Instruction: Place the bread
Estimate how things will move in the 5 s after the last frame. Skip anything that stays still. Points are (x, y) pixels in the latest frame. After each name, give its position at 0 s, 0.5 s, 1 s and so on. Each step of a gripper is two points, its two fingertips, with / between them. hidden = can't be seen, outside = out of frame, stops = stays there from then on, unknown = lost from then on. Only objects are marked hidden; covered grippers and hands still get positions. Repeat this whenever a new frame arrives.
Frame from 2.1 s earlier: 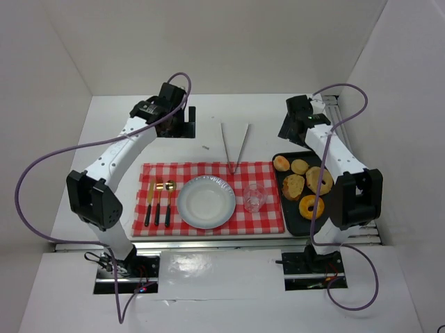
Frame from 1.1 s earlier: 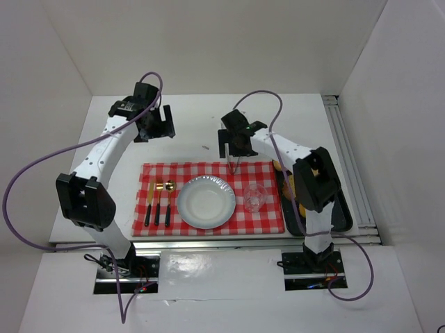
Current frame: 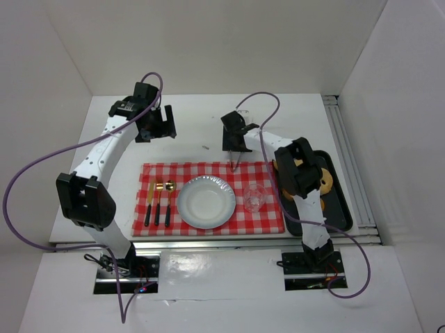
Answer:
metal tongs: (234, 146) (231, 136) (244, 123) (289, 151) (287, 160) (286, 167) (287, 162) (249, 176) (226, 193) (230, 191) (250, 168)
small orange bun: (281, 163) (281, 163) (281, 163) (281, 163) (281, 163) (281, 163) (278, 150) (226, 166) (197, 187) (199, 196) (209, 195)
robot's left gripper: (150, 140)/(173, 136) (150, 140)/(173, 136) (151, 141)/(174, 136) (153, 141)/(176, 136) (156, 141)/(179, 137) (157, 141)/(180, 138) (157, 141)/(180, 138) (150, 140)/(172, 133) (139, 140)/(161, 131) stops
robot's right gripper: (229, 149)/(244, 150) (227, 145)/(233, 145) (244, 118)/(248, 119) (287, 156)/(295, 158) (282, 164)/(293, 167) (281, 171)/(292, 173) (289, 164)/(291, 164) (241, 176)/(243, 175) (223, 203)/(225, 201) (222, 203)/(231, 197) (246, 174)/(257, 171)

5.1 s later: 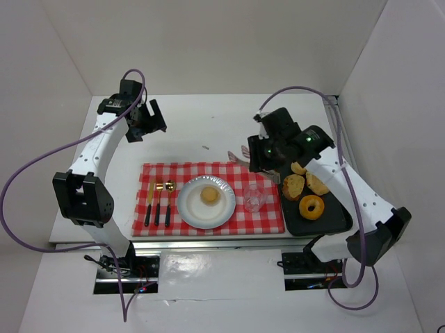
metal tongs: (253, 164) (293, 167) (301, 171) (299, 173) (301, 170) (302, 165) (263, 170) (229, 182) (220, 194) (238, 188) (292, 176)
small pale bun: (300, 166) (300, 166) (300, 166) hidden hidden (297, 155) (243, 162) (200, 179) (194, 200) (196, 203) (196, 203)
robot's right gripper: (251, 169)/(263, 167) (300, 167)/(314, 172) (294, 171)/(307, 174) (294, 174)/(302, 175) (298, 164)/(302, 165) (300, 166)/(304, 166) (270, 159)/(273, 158) (222, 191)/(225, 190) (219, 200)/(225, 196) (226, 187)/(234, 183) (291, 173)/(301, 176)

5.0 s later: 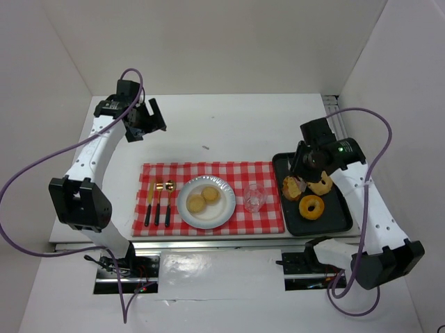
metal tongs: (296, 175) (295, 181) (294, 188) (299, 174) (256, 168) (242, 186) (235, 207) (234, 194) (247, 158) (258, 136) (257, 137)
slice of bread: (293, 187) (293, 186) (293, 185) (297, 161) (236, 148) (217, 172) (208, 201) stops
robot's right gripper: (292, 174)/(302, 178) (288, 187)/(299, 190) (290, 195)/(296, 196) (298, 178)/(300, 179) (257, 164)/(259, 165) (234, 200)/(236, 200) (233, 213)/(240, 209) (231, 200)/(241, 195) (245, 166)/(257, 164) (252, 127)/(262, 129) (251, 118)/(272, 123)

